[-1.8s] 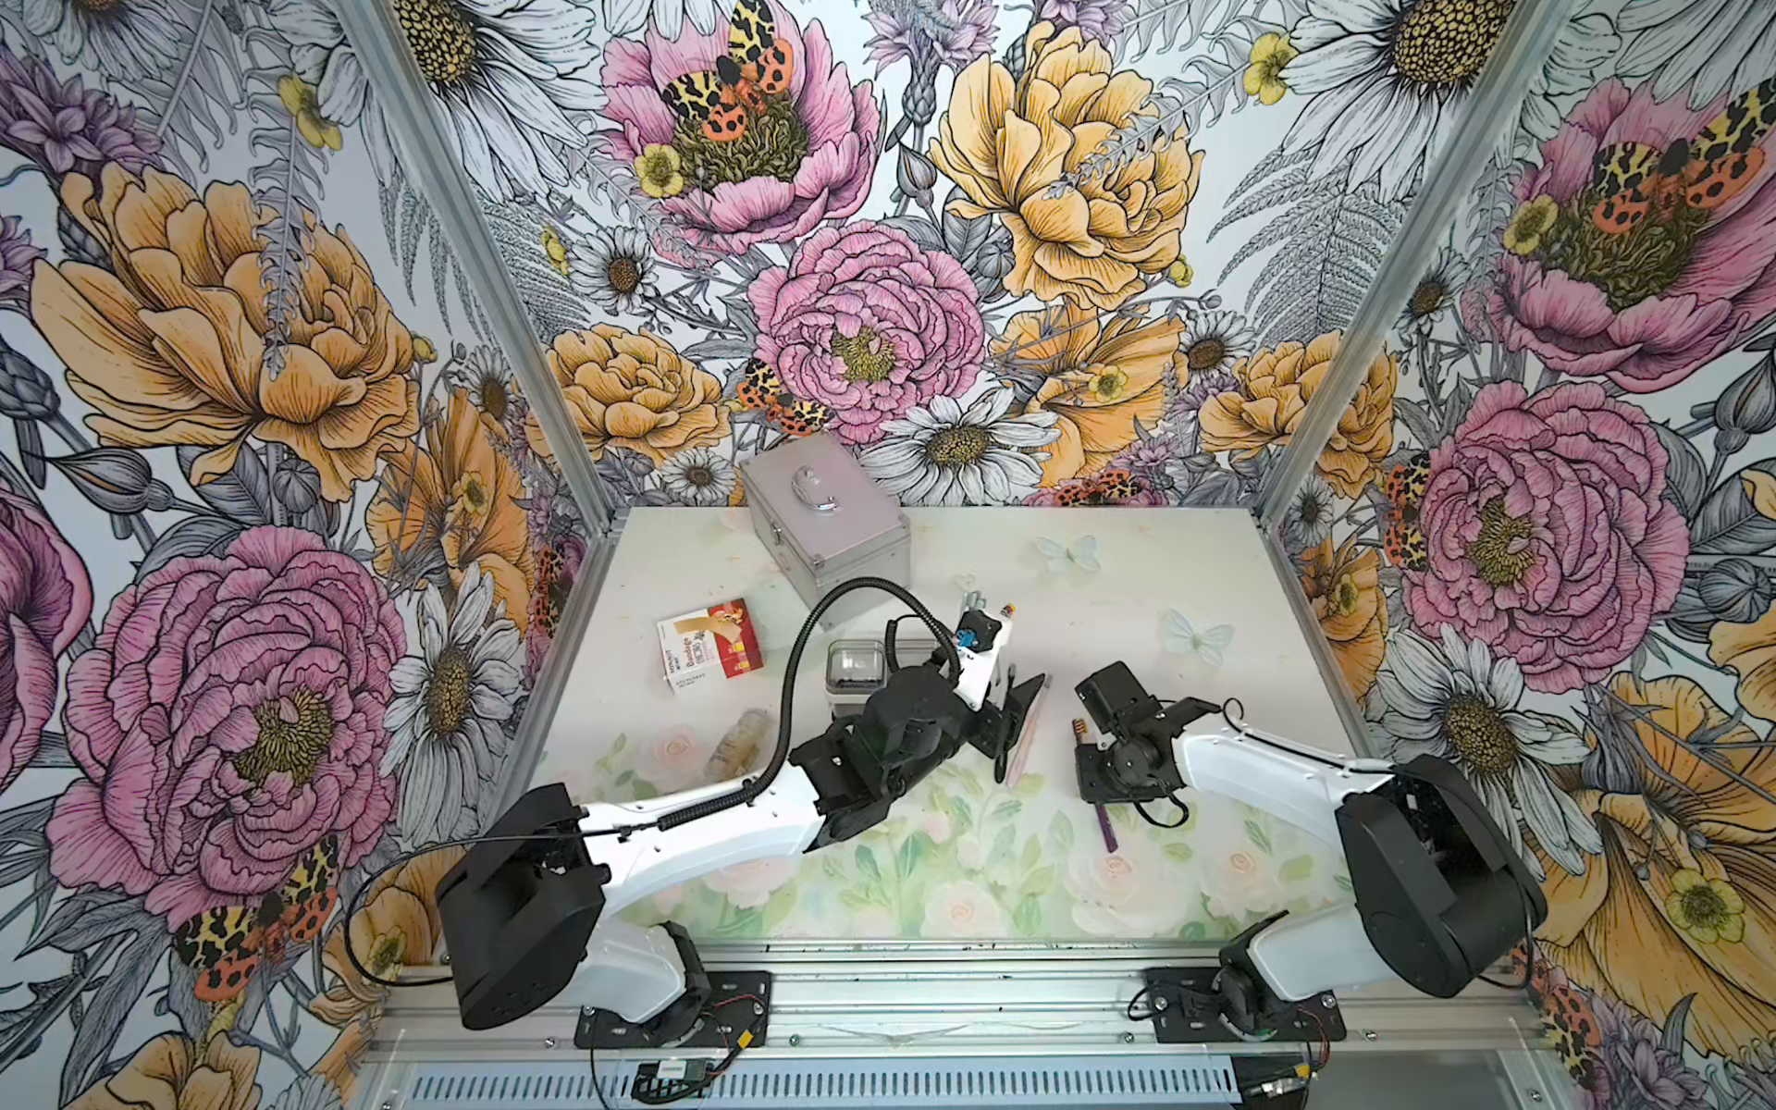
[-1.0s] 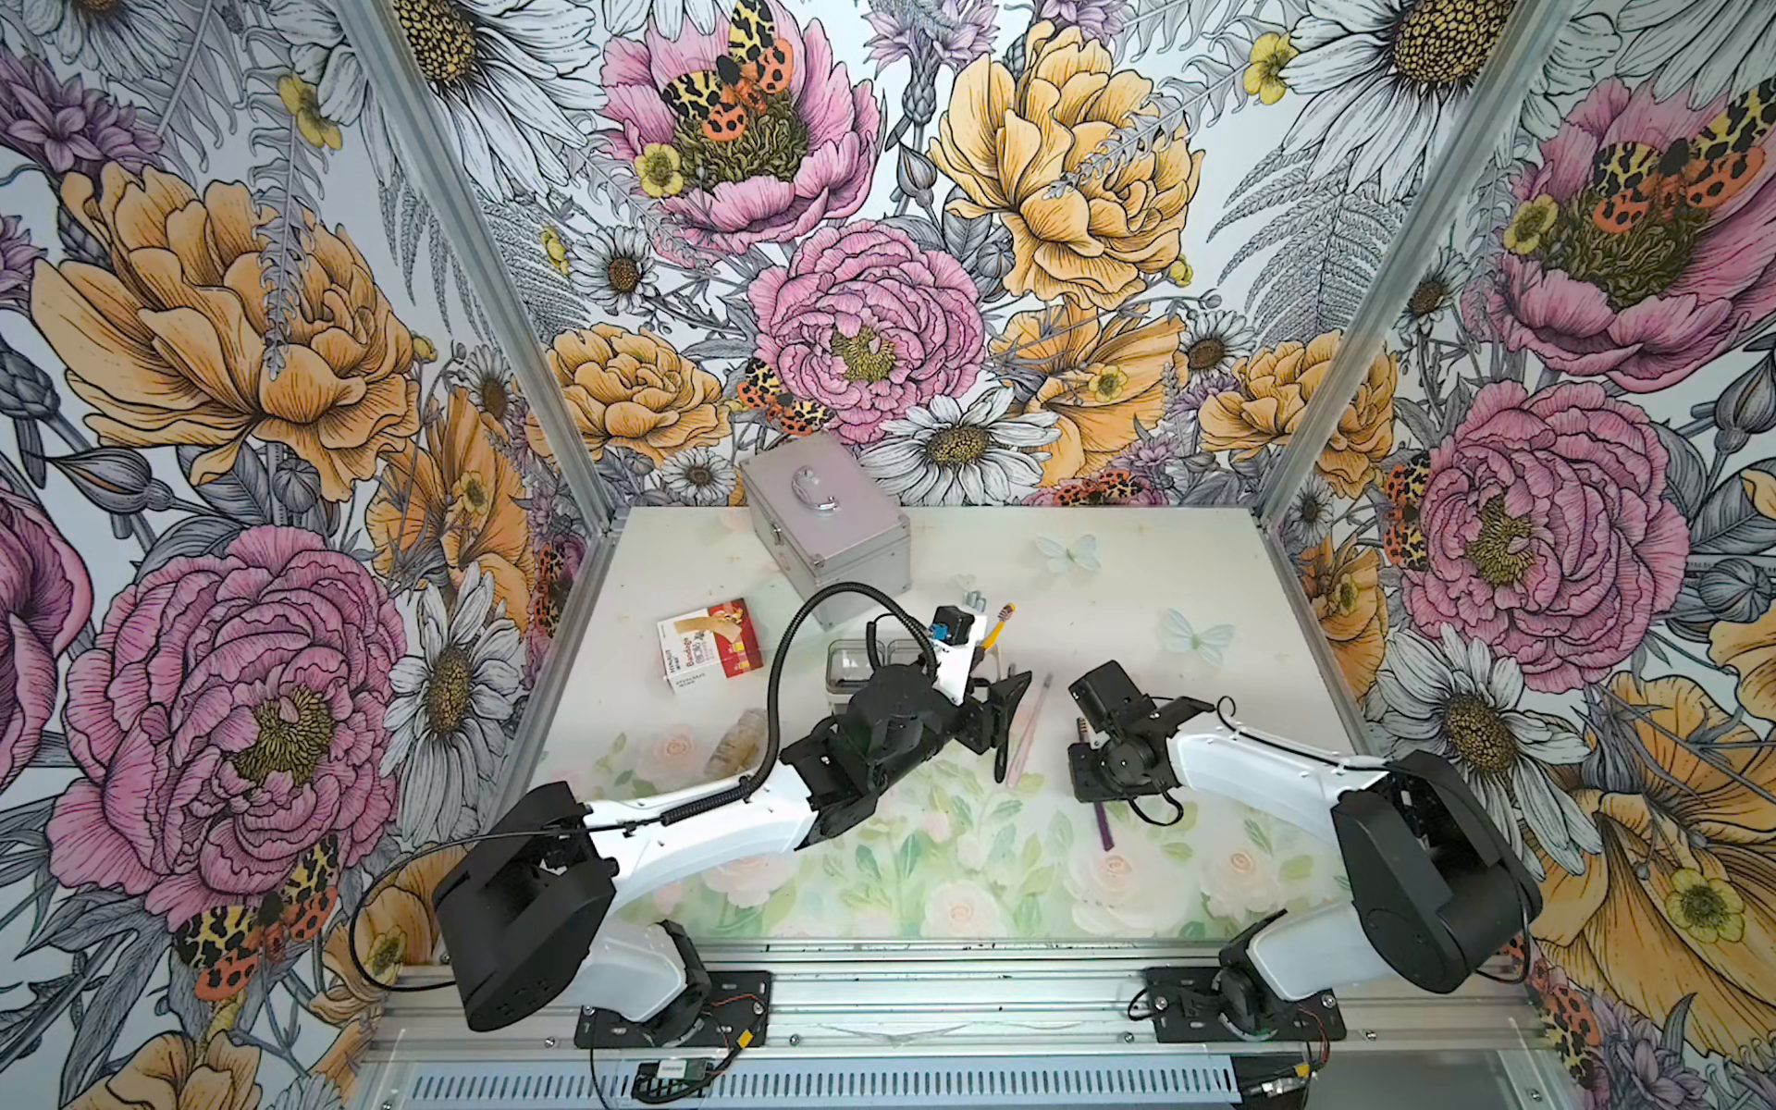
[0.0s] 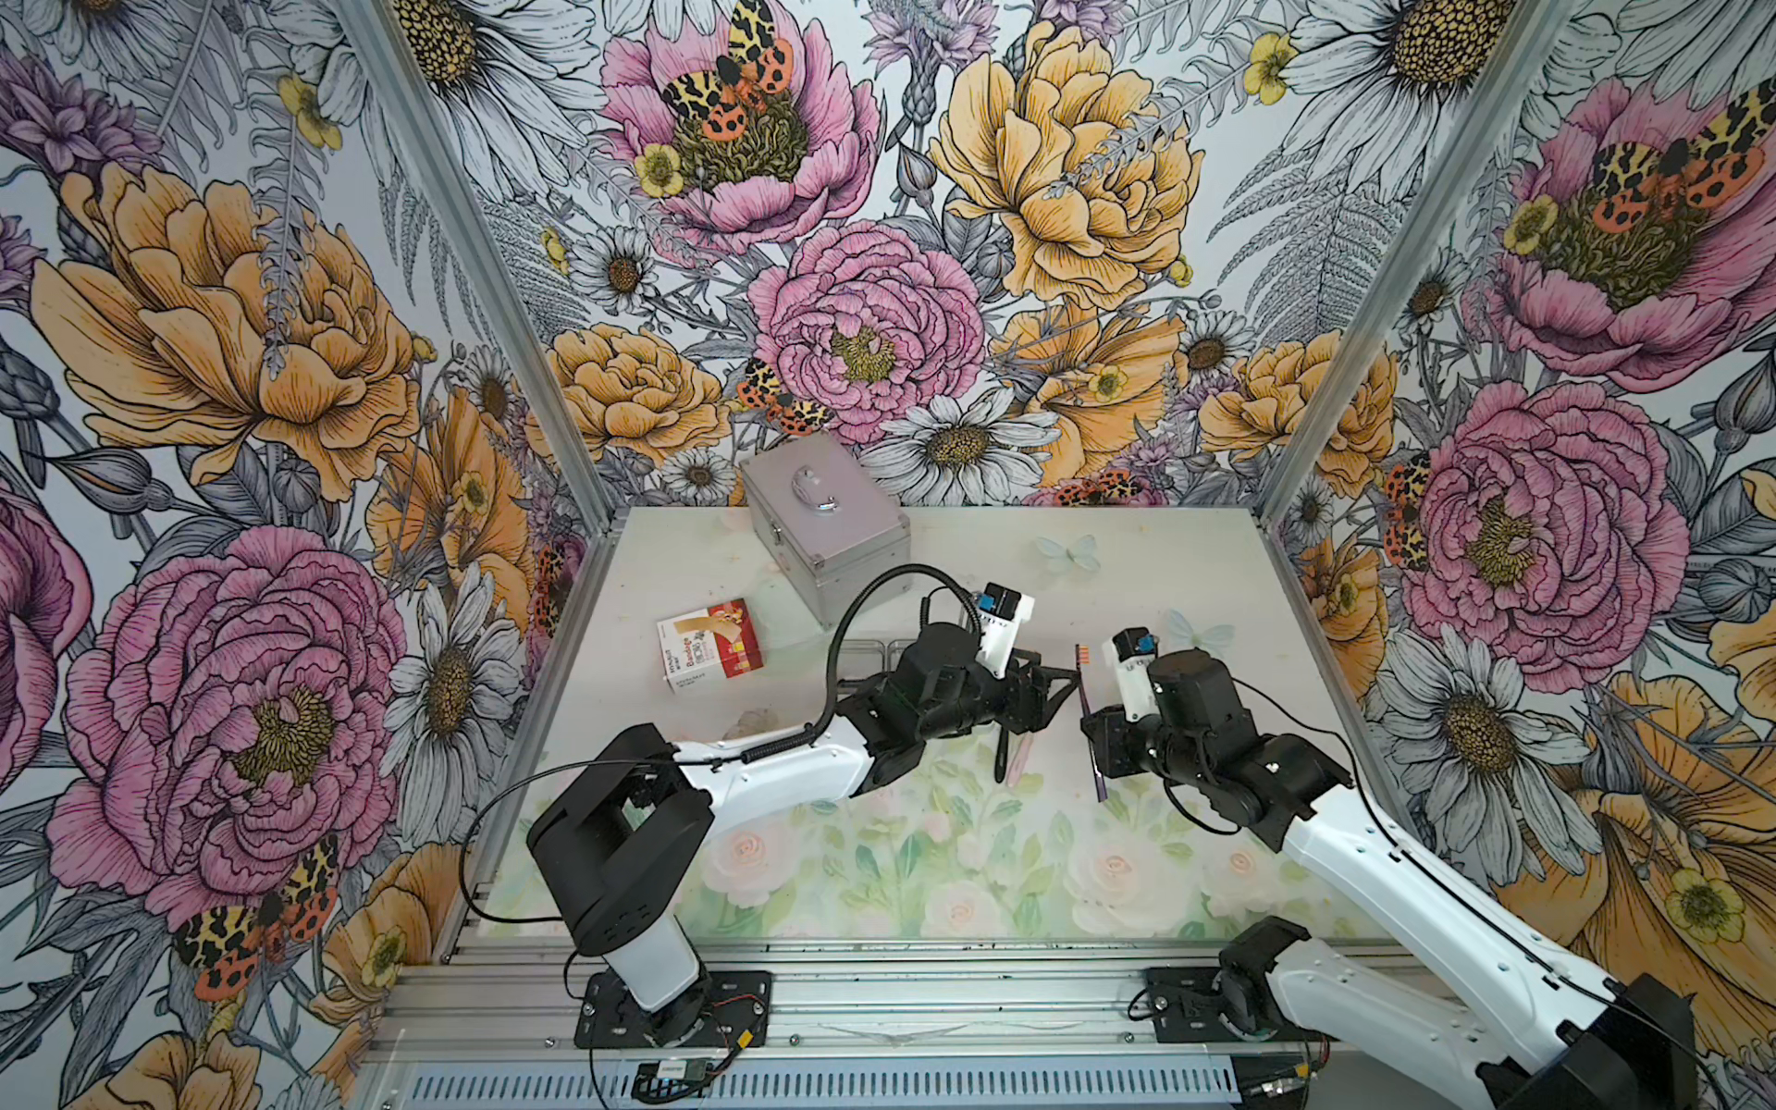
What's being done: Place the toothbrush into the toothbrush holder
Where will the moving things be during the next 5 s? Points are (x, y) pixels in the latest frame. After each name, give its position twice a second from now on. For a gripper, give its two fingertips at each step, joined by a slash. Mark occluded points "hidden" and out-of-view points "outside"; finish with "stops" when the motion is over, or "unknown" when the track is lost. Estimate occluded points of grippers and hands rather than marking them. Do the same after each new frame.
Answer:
purple toothbrush: (1091, 721) (1089, 720) (1088, 719) (1092, 719) (1088, 711) (1064, 688) (1030, 657) (1007, 639) stops
robot's left gripper: (1042, 660)/(1079, 679) (1067, 667)/(1100, 683) (1078, 666)/(1101, 678) (1102, 673)/(1107, 675) (1103, 673)/(1107, 675) (1078, 659)/(1083, 662) (1055, 609)/(1060, 612) (1018, 603)/(1022, 606) stops

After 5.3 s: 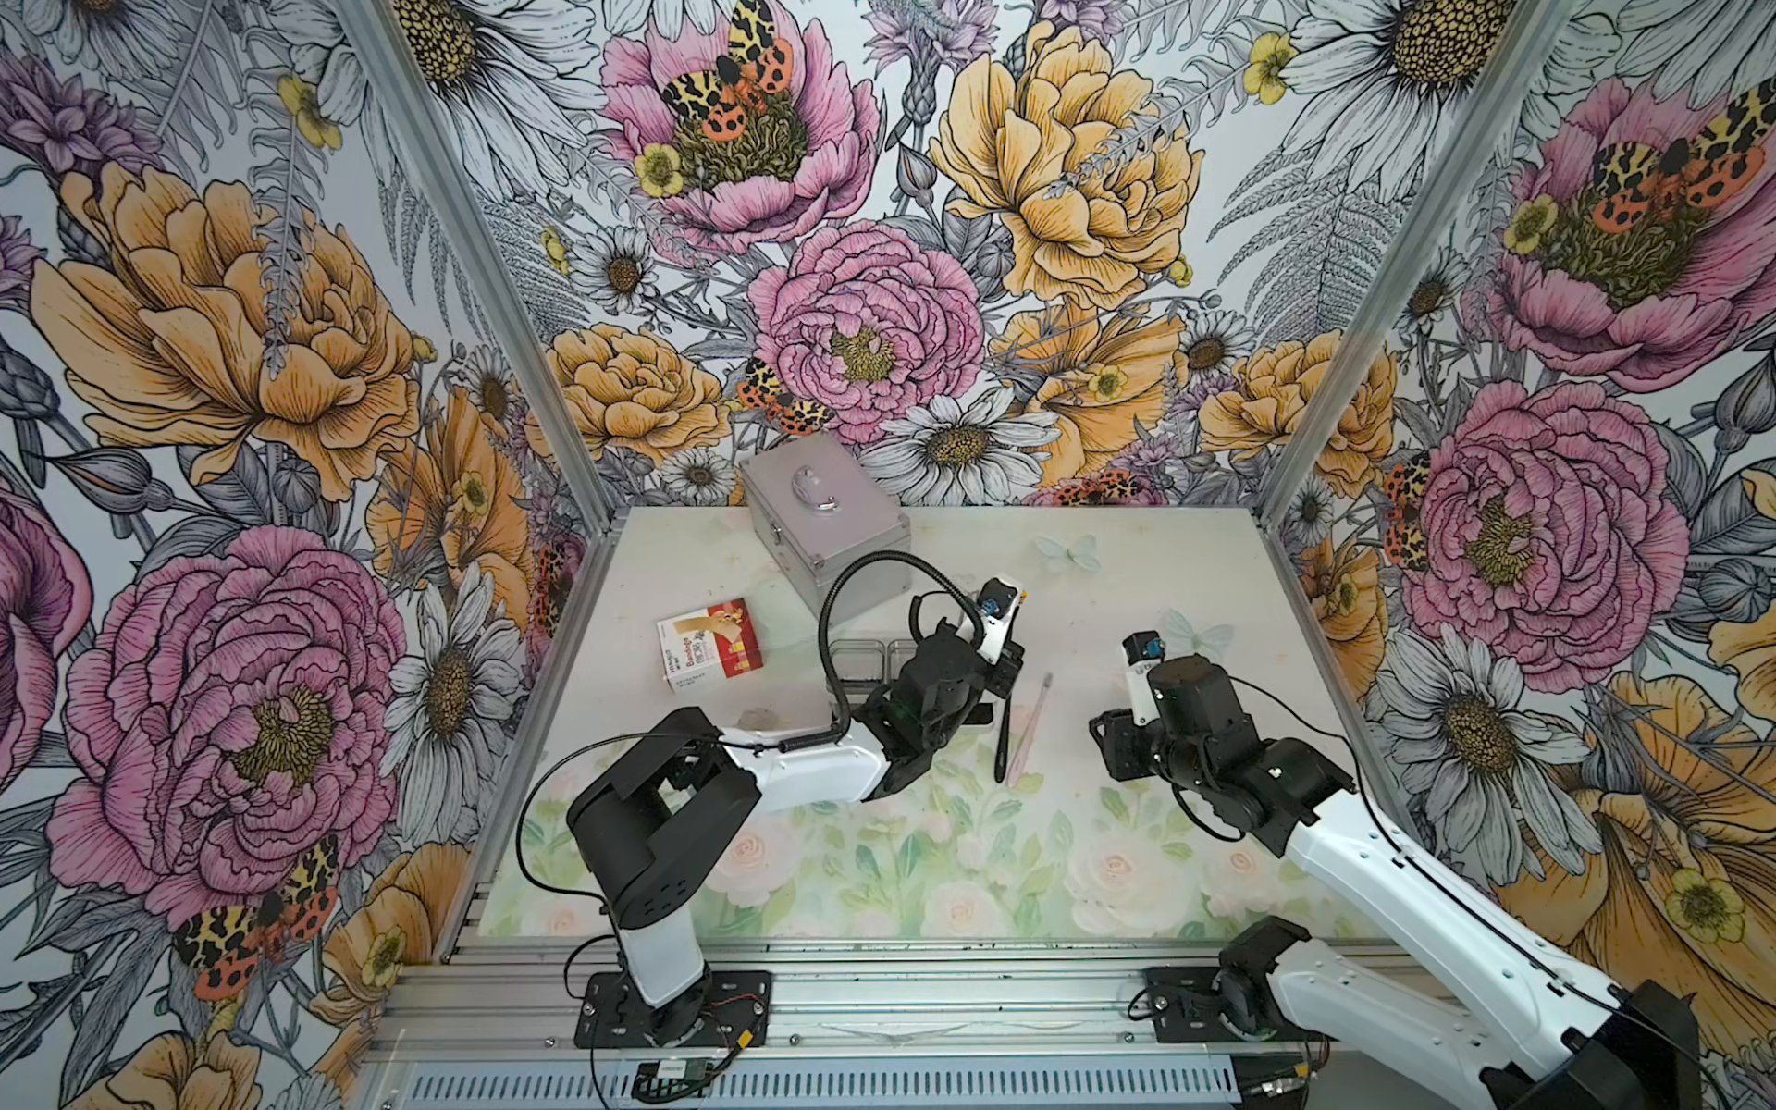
robot's left gripper: (1010, 606)/(1015, 609) (1009, 615)/(1014, 617) (1007, 625)/(1016, 630) (994, 616)/(1028, 633) (996, 570)/(1038, 592) (954, 618)/(999, 644) (959, 632)/(1003, 663) stops
robot's right gripper: (1091, 726)/(1118, 722) (1089, 727)/(1120, 722) (1088, 728)/(1121, 723) (1089, 727)/(1122, 722) (1082, 731)/(1115, 727) (1047, 705)/(1077, 704) (1045, 689)/(1070, 690) (1038, 677)/(1059, 678) (1035, 676)/(1054, 678) stops

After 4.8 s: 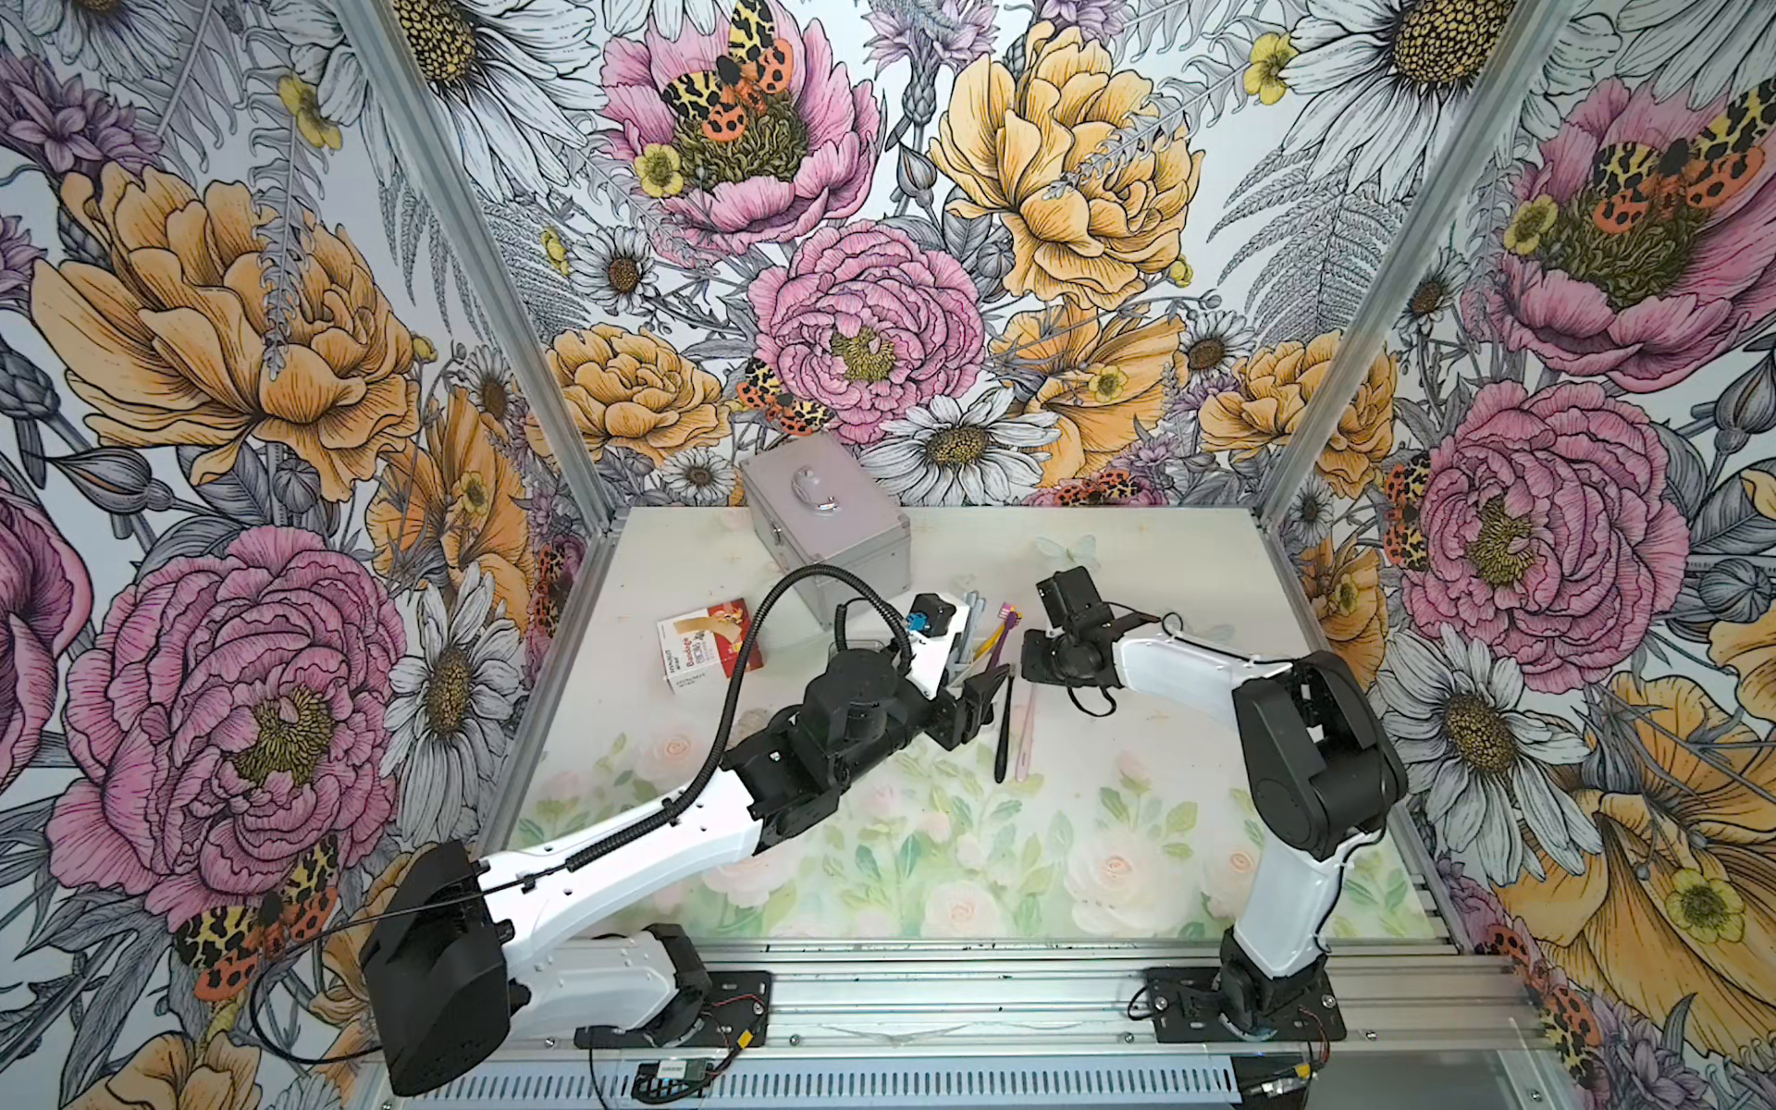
light pink toothbrush: (1027, 730) (1027, 730) (1039, 728) (1052, 727) (1063, 708) (1065, 711) (1067, 717) (1063, 719) (1043, 694) (1039, 678) (1019, 654)
robot's left gripper: (963, 640)/(1007, 670) (963, 640)/(1007, 670) (961, 644)/(1005, 674) (967, 651)/(1011, 681) (999, 671)/(1040, 701) (1026, 675)/(1067, 703) (1052, 664)/(1091, 692) (1062, 668)/(1087, 685) (1066, 662)/(1069, 664) (1068, 654)/(1071, 656) (1041, 610)/(1044, 613)
robot's right gripper: (1027, 662)/(1046, 664) (1029, 672)/(1042, 674) (1034, 669)/(1038, 670) (1042, 663)/(1047, 664) (1056, 630)/(1061, 630) (1062, 632)/(1067, 633) (1065, 636)/(1069, 637) (1067, 640)/(1071, 640) (1069, 640)/(1071, 641) (1079, 644)/(1093, 645) (1088, 661)/(1111, 663)

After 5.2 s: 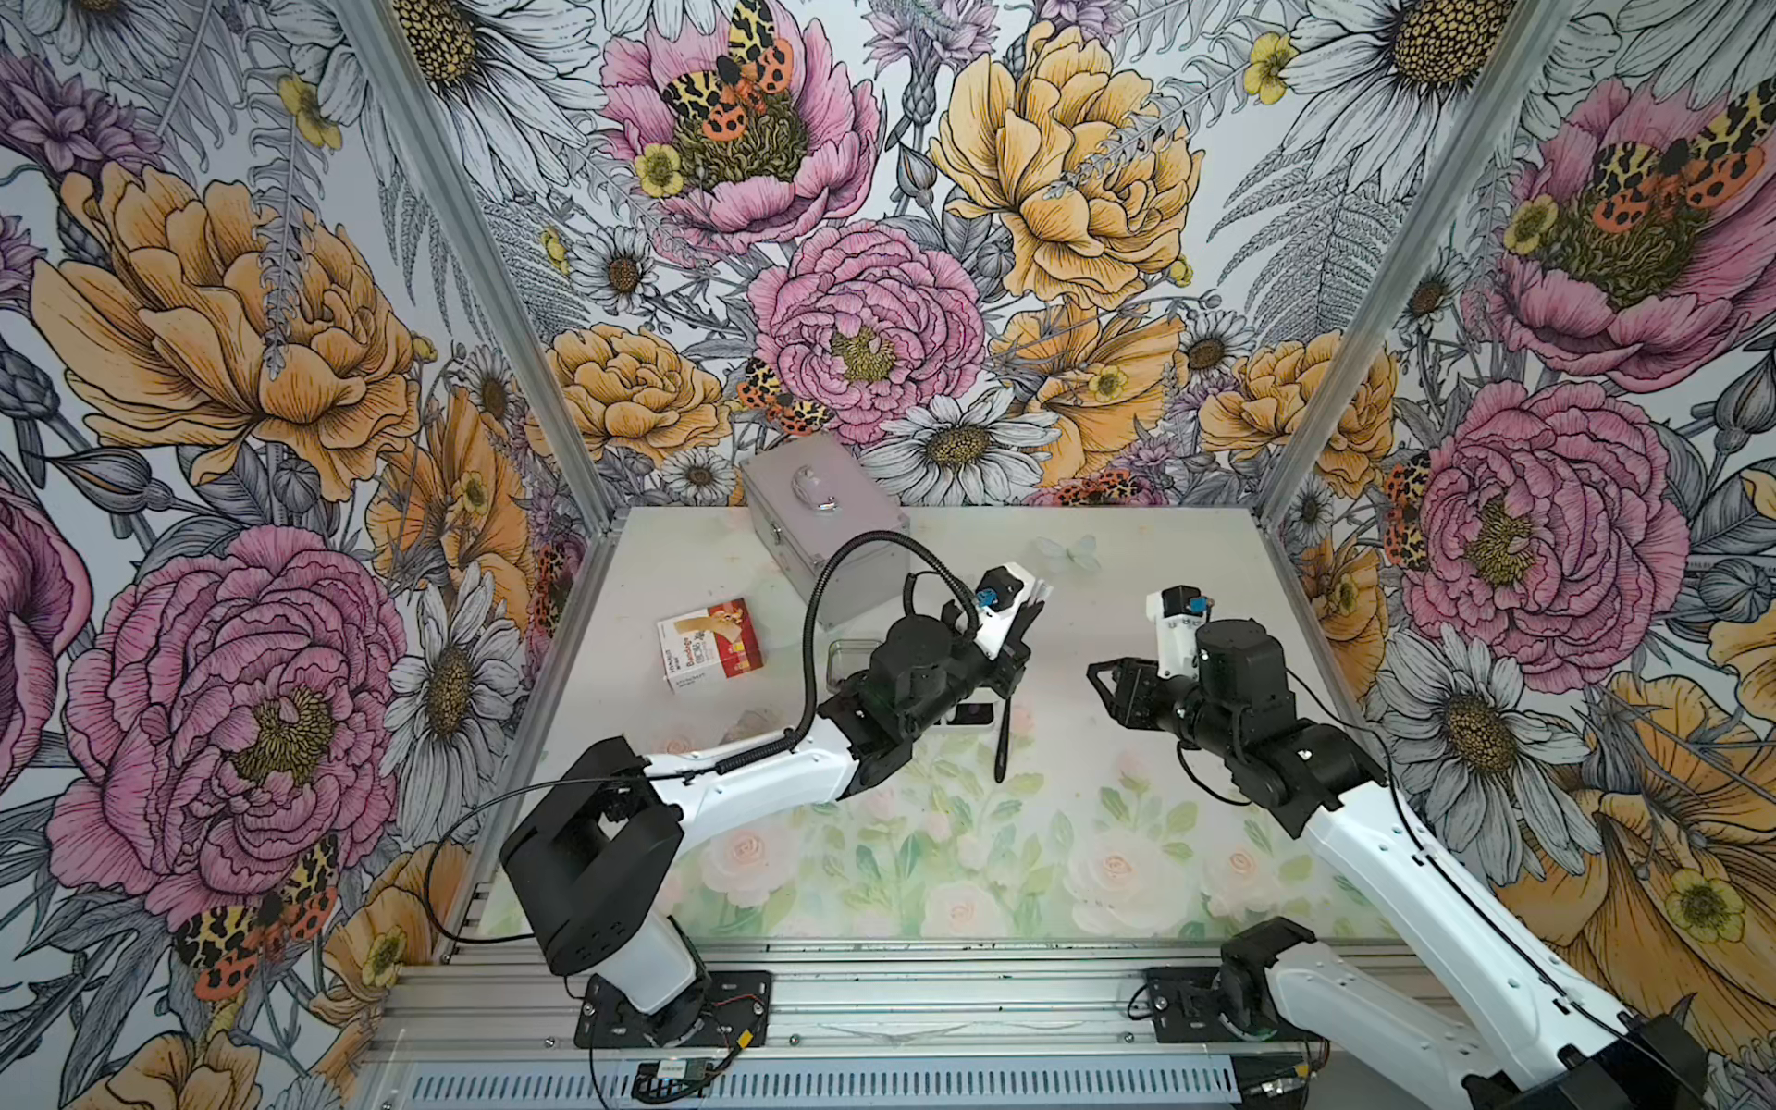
robot's left gripper: (1038, 602)/(1041, 604) (1021, 600)/(1024, 602) (1015, 598)/(1018, 600) (1009, 621)/(1012, 623) (1003, 613)/(1020, 626) (1012, 616)/(1042, 640) (1028, 603)/(1070, 640) (999, 657)/(1037, 698) (962, 674)/(1003, 711) (947, 661)/(991, 697) (946, 661)/(991, 696)
robot's right gripper: (1090, 670)/(1113, 672) (1091, 679)/(1115, 682) (1094, 679)/(1118, 683) (1098, 682)/(1122, 686) (1098, 684)/(1122, 688) (1099, 688)/(1124, 692) (1077, 686)/(1101, 690) (1027, 659)/(1052, 662) (1006, 664)/(1030, 665) (1008, 664)/(1028, 665) (1021, 667)/(1024, 667)

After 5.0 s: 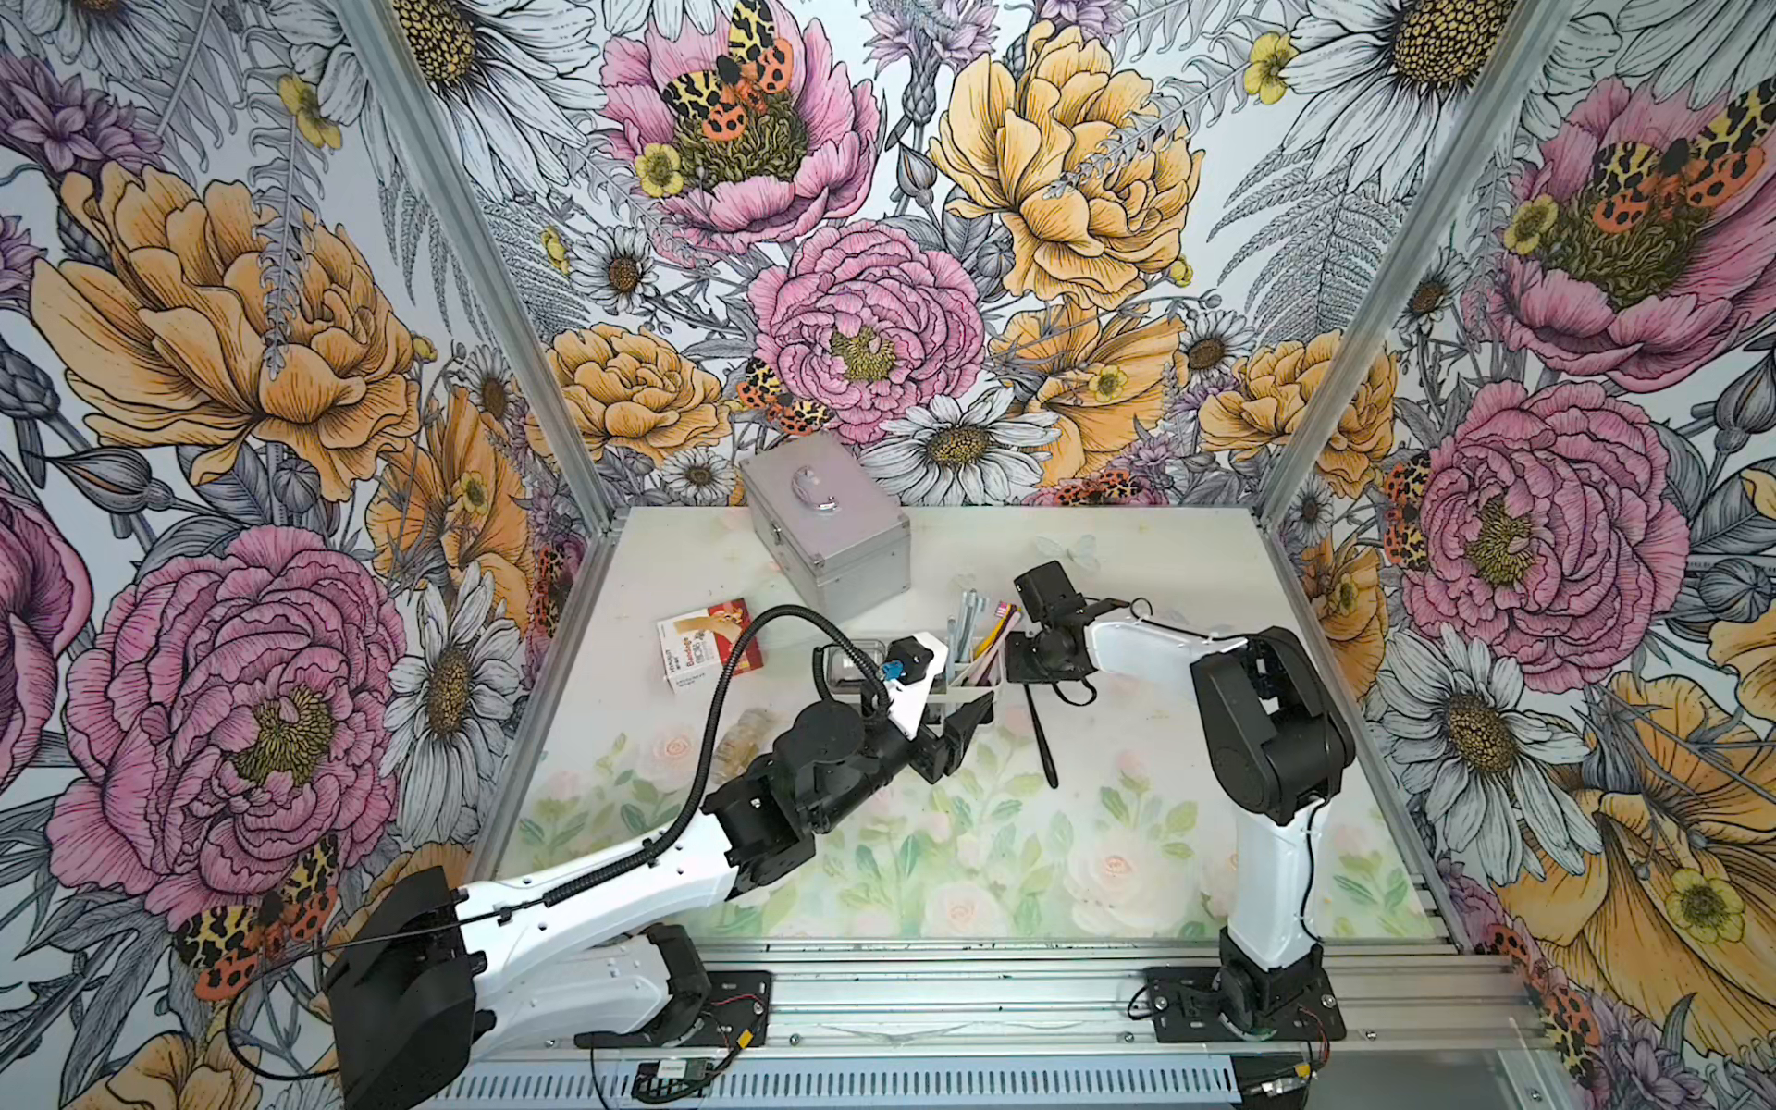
black toothbrush: (1038, 730) (1038, 735) (1106, 877) (1116, 899) (1116, 899) (1116, 899) (1116, 899) (1116, 901) (1071, 891) (1035, 860) (991, 816)
robot's left gripper: (946, 661)/(991, 696) (950, 665)/(994, 699) (989, 669)/(1031, 706) (1039, 713)/(1077, 755) (1105, 822)/(1139, 872) (1104, 825)/(1141, 869) (1102, 822)/(1130, 851) (1090, 817)/(1110, 838) (1088, 818)/(1097, 826) (1081, 804)/(1084, 808) (1040, 764)/(1044, 767)
robot's right gripper: (1021, 667)/(1024, 667) (1028, 671)/(1031, 671) (1053, 661)/(1054, 661) (1101, 679)/(1132, 684) (1157, 658)/(1191, 670) (1168, 668)/(1201, 680) stops

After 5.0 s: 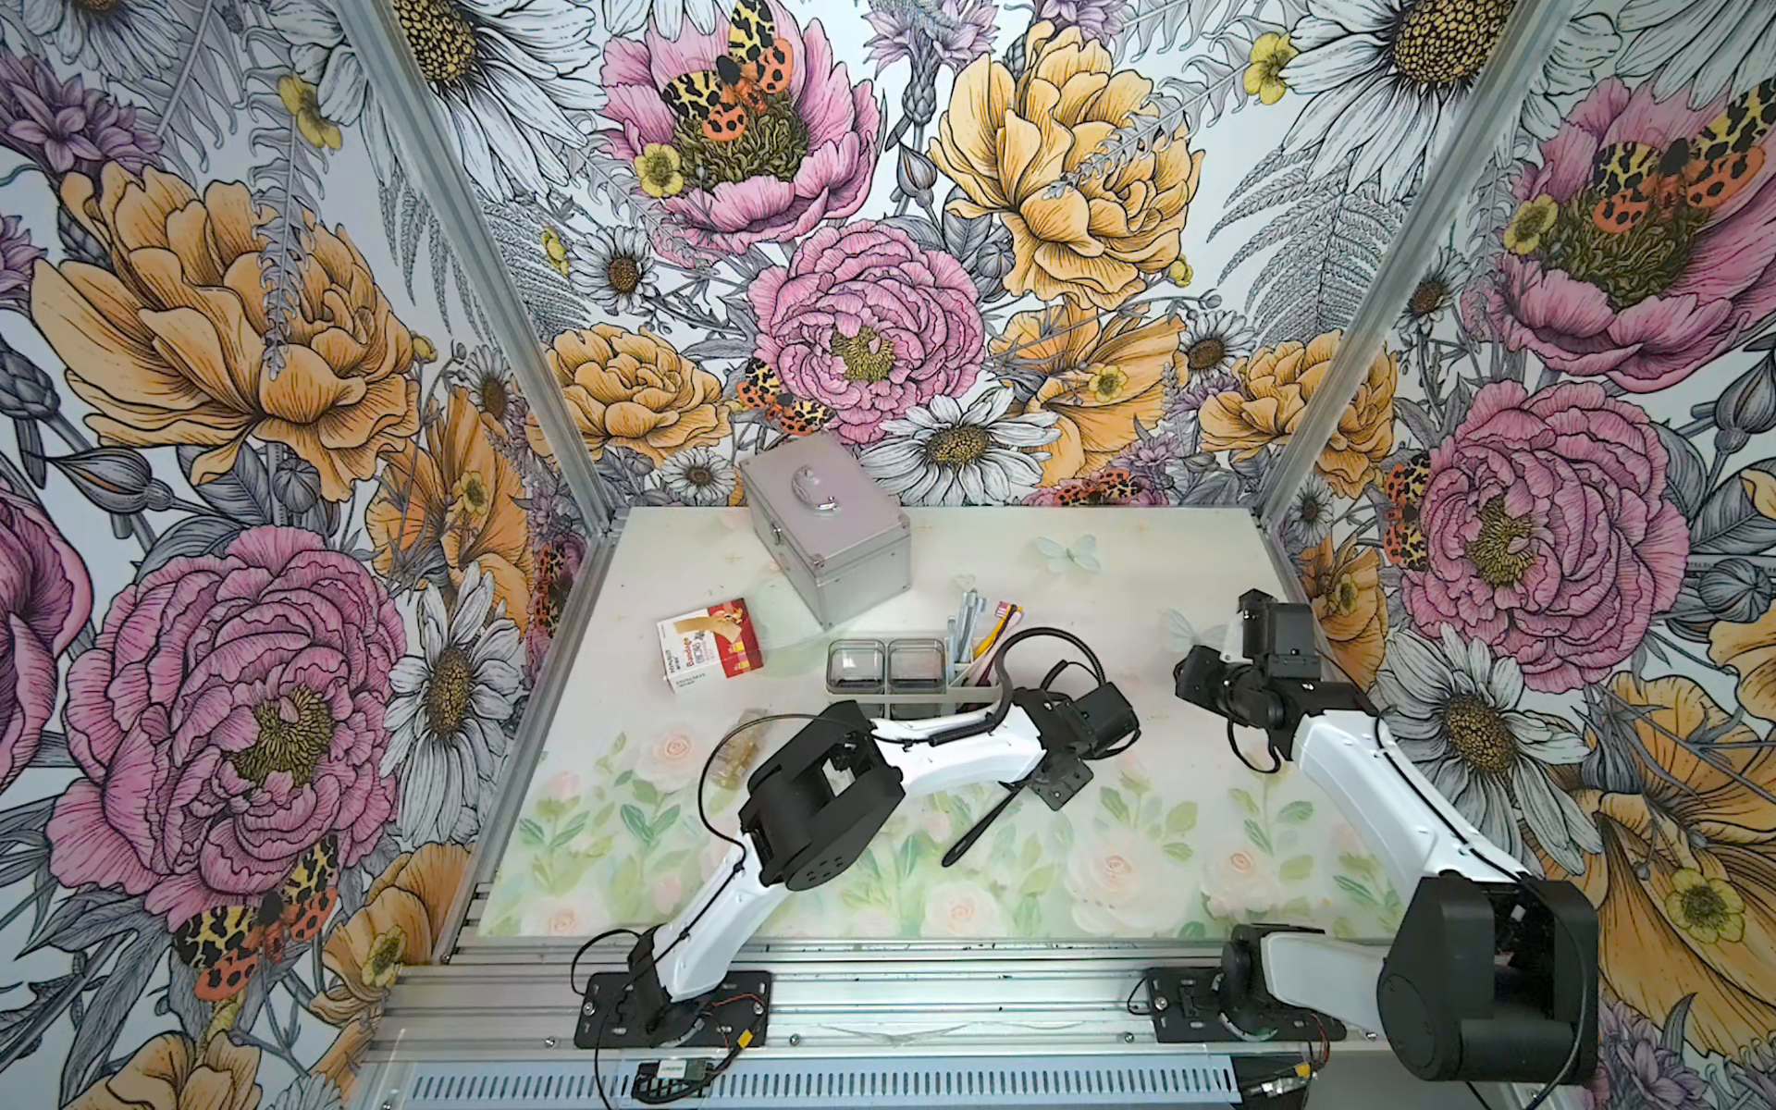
black toothbrush: (991, 816) (990, 749) (999, 697) (1011, 701) (1033, 700) (1055, 692) (1067, 688) (1030, 630) (991, 620) (972, 624) (968, 627)
robot's left gripper: (1040, 764)/(1044, 767) (1047, 690)/(1050, 693) (1057, 625)/(1061, 628) (1069, 630)/(1073, 633) (1088, 620)/(1092, 623) (1089, 620)/(1093, 622) (1013, 605)/(1062, 637) (905, 648)/(958, 680) (887, 658)/(941, 688) (872, 660)/(927, 688) (872, 663)/(927, 692)
robot's right gripper: (1176, 670)/(1205, 681) (1139, 689)/(1169, 700) (1064, 689)/(1093, 687) (1047, 666)/(1074, 659) (1051, 650)/(1067, 647) (1066, 647)/(1068, 647) (1083, 656)/(1085, 656) (1046, 569)/(1048, 568) (991, 582)/(994, 581) (969, 584)/(972, 583) (972, 592)/(975, 590)

